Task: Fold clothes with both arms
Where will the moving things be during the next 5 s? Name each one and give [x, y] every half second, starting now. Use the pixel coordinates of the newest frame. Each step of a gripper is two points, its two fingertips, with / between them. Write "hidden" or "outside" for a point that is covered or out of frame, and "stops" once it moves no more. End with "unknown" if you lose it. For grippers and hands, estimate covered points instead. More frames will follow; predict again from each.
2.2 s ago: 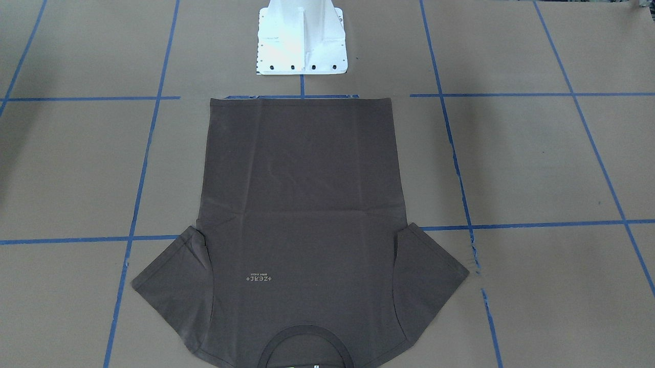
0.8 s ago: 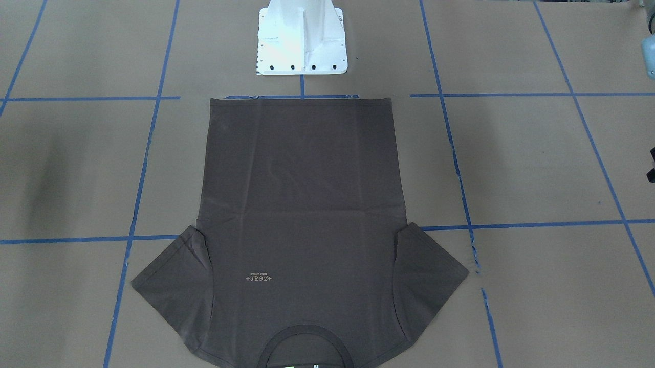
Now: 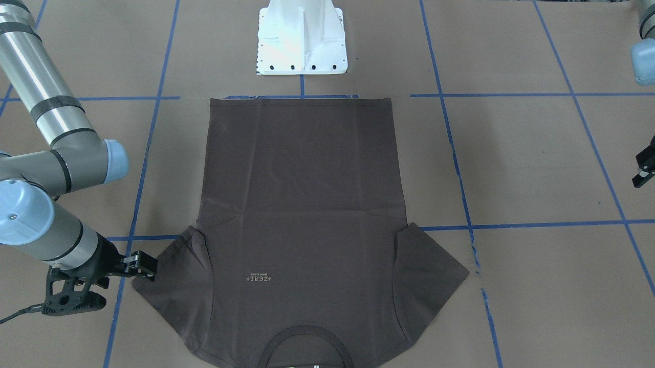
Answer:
robot's left gripper: outside/[637, 186] outside/[637, 186] outside/[637, 186] outside/[637, 186] outside/[638, 185] outside/[640, 185] outside/[649, 185] outside/[652, 186] outside/[649, 197] [601, 228]/[559, 224] [509, 239]/[474, 243]
robot's right gripper: [151, 277]/[109, 284] [155, 278]/[114, 283] [155, 279]/[115, 283] [157, 279]/[121, 283] [150, 281]/[133, 283] [153, 284]/[152, 285] [205, 284]/[204, 284] [263, 269]/[261, 270] [278, 265]/[252, 273] [228, 241]/[185, 246] [138, 200]/[92, 207]

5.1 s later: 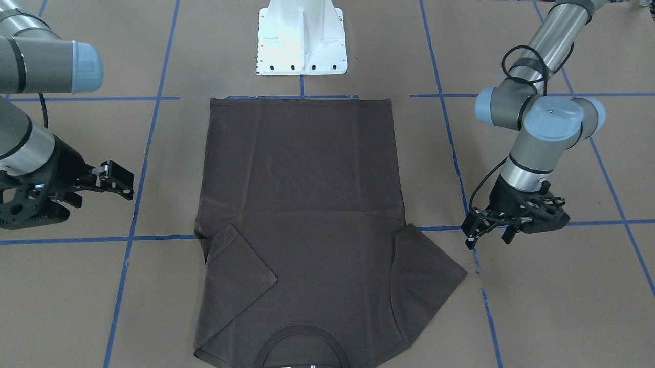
dark brown T-shirt: [311, 242] [311, 242] [311, 242] [310, 242] [308, 241] [305, 239] [302, 238] stops
robot's left gripper: [504, 243]/[469, 247] [476, 263]/[443, 269] [473, 271]/[442, 276] [463, 276]/[447, 278] [452, 277]/[450, 278] [418, 277]/[417, 277] [363, 266]/[362, 267] [344, 265]/[342, 265] [342, 246]/[308, 249] [369, 214]/[330, 209] [411, 225]/[372, 219]
robot's right gripper: [131, 196]/[85, 203] [107, 184]/[60, 192] [108, 184]/[60, 193] [108, 185]/[60, 193] [107, 185]/[60, 193] [106, 186]/[58, 193] [104, 185]/[57, 193] [103, 186]/[56, 192] [109, 181]/[61, 189] [117, 149]/[71, 156] [134, 136]/[90, 143]

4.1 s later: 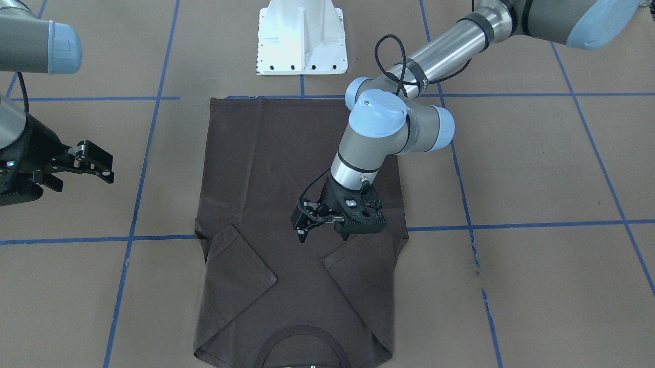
robot's left gripper: [340, 239]/[303, 240] [381, 218]/[342, 212] [417, 221]/[378, 214] [444, 182]/[405, 173] [452, 166]/[411, 157] [453, 166]/[413, 158] [453, 168]/[413, 159] [455, 169]/[414, 160] [456, 169]/[415, 161] [456, 169]/[415, 161] [432, 143]/[397, 141]
robot's right gripper: [110, 179]/[63, 187] [123, 142]/[78, 149] [133, 136]/[89, 142] [145, 121]/[104, 124] [197, 106]/[163, 106] [222, 96]/[191, 95] [226, 99]/[196, 97] [225, 100]/[197, 98] [215, 100]/[211, 100] [214, 98]/[214, 98] [214, 95]/[214, 95]

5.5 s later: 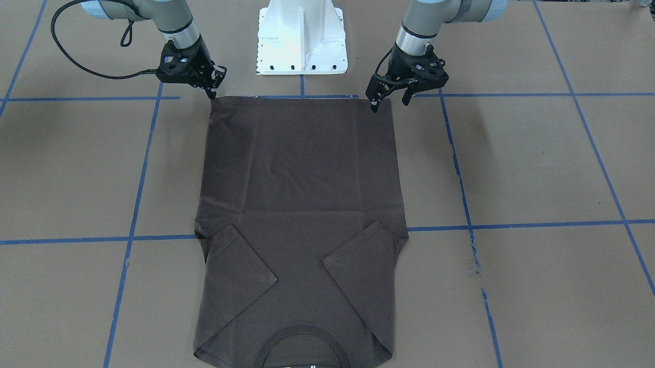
dark brown T-shirt: [299, 236] [299, 236] [299, 236] [299, 236] [299, 236] [299, 236] [299, 236] [299, 236] [299, 235] [300, 232] [298, 216]
robot's left gripper: [403, 107]/[374, 112] [397, 97]/[371, 106] [396, 101]/[373, 110] [393, 103]/[378, 110] [388, 106]/[383, 108] [393, 104]/[381, 108] [401, 98]/[377, 108] [399, 99]/[378, 109] [390, 104]/[384, 107] [383, 98]/[383, 98] [374, 88]/[373, 88]
robot's right gripper: [213, 97]/[213, 97] [214, 98]/[213, 98] [214, 98]/[213, 98] [214, 98]/[213, 98] [213, 98]/[213, 98] [213, 99]/[212, 99] [212, 99]/[212, 99] [212, 99]/[212, 99] [210, 100]/[210, 100] [209, 98]/[208, 98] [199, 78]/[198, 78]

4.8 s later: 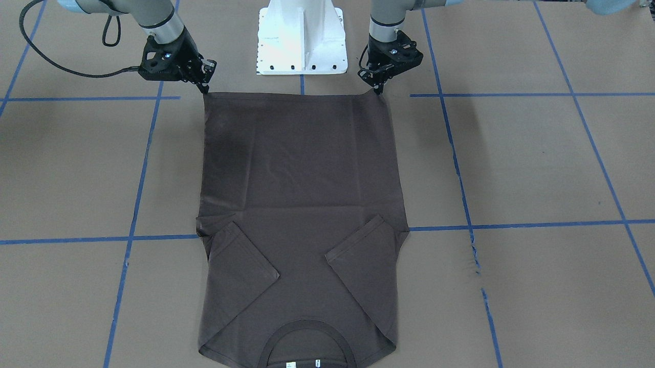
dark brown T-shirt: [300, 231] [295, 197] [290, 167] [290, 176] [291, 196] [292, 214] [292, 219] stops
robot's left gripper: [377, 94]/[377, 94] [372, 73]/[371, 73] [368, 32]/[368, 32] [374, 48]/[373, 48] [396, 96]/[396, 96] [401, 160]/[400, 160] [406, 212]/[405, 212] [409, 240]/[408, 241] [410, 244]/[409, 244] [407, 245]/[406, 245] [418, 240]/[391, 246]
robot's right gripper: [206, 91]/[205, 91] [191, 59]/[191, 59] [190, 38]/[190, 38] [182, 73]/[181, 73] [173, 132]/[173, 132] [181, 185]/[180, 185] [178, 228]/[177, 228] [178, 251]/[177, 251] [175, 257]/[175, 257] [179, 256]/[179, 255] [189, 255]/[166, 249]

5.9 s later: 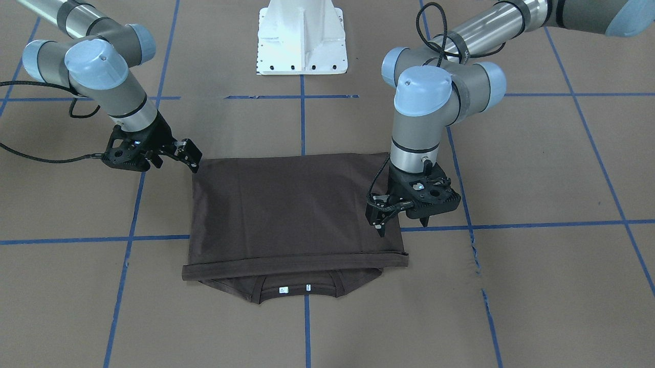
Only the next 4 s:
dark brown T-shirt: [292, 224] [292, 224] [292, 224] [292, 224] [268, 198] [257, 172] [246, 145] [241, 131] [241, 131]
robot's left gripper: [421, 226]/[382, 234] [422, 225]/[383, 233] [423, 224]/[384, 233] [422, 224]/[383, 233] [422, 223]/[383, 232] [422, 215]/[382, 223] [403, 194]/[364, 199] [364, 145]/[333, 152] [354, 129]/[330, 137]
robot's right gripper: [195, 171]/[162, 167] [211, 173]/[179, 170] [213, 178]/[188, 175] [201, 173]/[200, 173] [194, 134]/[193, 134] [200, 62]/[199, 62] [213, 39]/[203, 39] [213, 63]/[184, 63] [212, 71]/[182, 72]

